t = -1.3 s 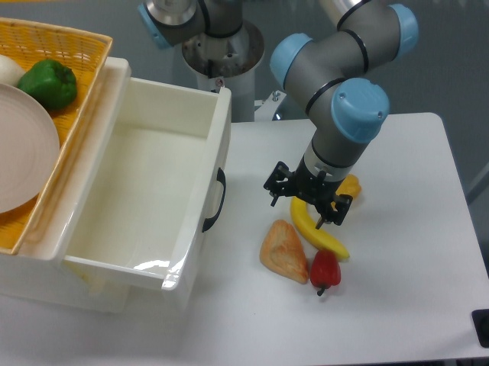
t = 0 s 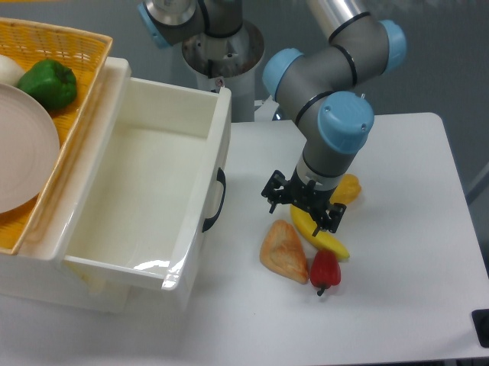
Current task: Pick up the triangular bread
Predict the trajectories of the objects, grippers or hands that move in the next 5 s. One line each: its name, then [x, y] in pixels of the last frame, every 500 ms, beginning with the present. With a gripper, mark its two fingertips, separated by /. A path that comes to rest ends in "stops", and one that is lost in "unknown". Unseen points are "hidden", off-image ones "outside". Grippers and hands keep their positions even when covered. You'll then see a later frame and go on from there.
triangular bread: [283, 252] [283, 252] [283, 252] [283, 252] [283, 252] [282, 251] [281, 248] [288, 237] [296, 225] [295, 207] [293, 197]
gripper: [306, 235]/[266, 214] [295, 241]/[258, 219] [290, 256]/[257, 231] [292, 266]/[260, 241] [289, 268]/[258, 243] [283, 265]/[261, 247] [275, 259]/[271, 256] [280, 256]/[277, 254] [291, 235]/[288, 233] [295, 208]/[292, 205] [286, 201]/[284, 198]

